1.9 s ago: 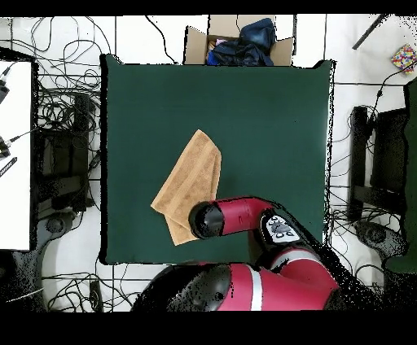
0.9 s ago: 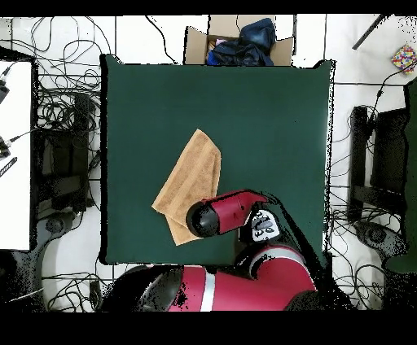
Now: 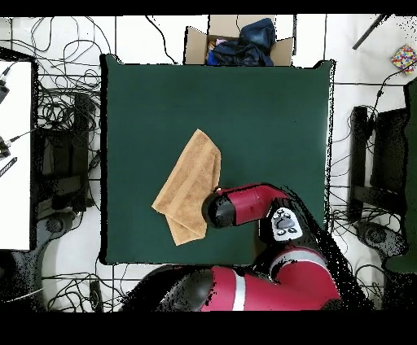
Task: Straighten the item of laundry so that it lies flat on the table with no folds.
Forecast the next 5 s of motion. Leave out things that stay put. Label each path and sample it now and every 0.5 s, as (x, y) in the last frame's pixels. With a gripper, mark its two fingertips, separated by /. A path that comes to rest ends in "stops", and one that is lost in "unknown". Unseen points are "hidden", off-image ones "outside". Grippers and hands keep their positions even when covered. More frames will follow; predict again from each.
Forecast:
gripper: (227, 193)/(238, 197) (230, 190)/(241, 194) (228, 189)/(237, 193) (225, 190)/(235, 195) (223, 194)/(233, 198) (218, 202)/(228, 206) (214, 205)/(224, 209) stops

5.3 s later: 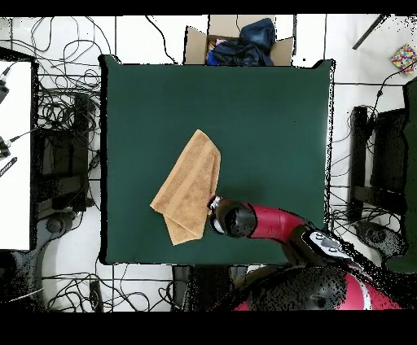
tan towel: (188, 187) (179, 187) (177, 187) (180, 186) (184, 185) stops
gripper: (213, 203)/(221, 209) (193, 205)/(203, 209) (193, 205)/(203, 206) (203, 200)/(212, 199) (241, 195)/(249, 195) (259, 198)/(267, 199) (257, 198)/(266, 204) (256, 196)/(266, 202) (238, 178)/(250, 183) (214, 173)/(226, 177) (201, 180)/(212, 185)

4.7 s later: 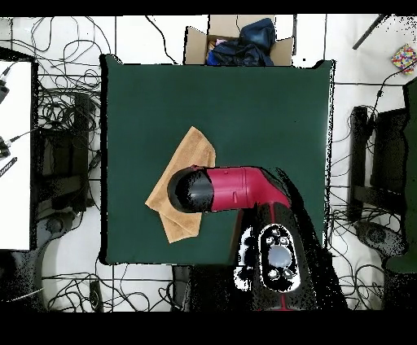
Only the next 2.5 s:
gripper: (208, 175)/(219, 180) (197, 182)/(207, 188) (189, 197)/(197, 205) (184, 204)/(192, 212) (182, 201)/(191, 208) (177, 201)/(187, 208)

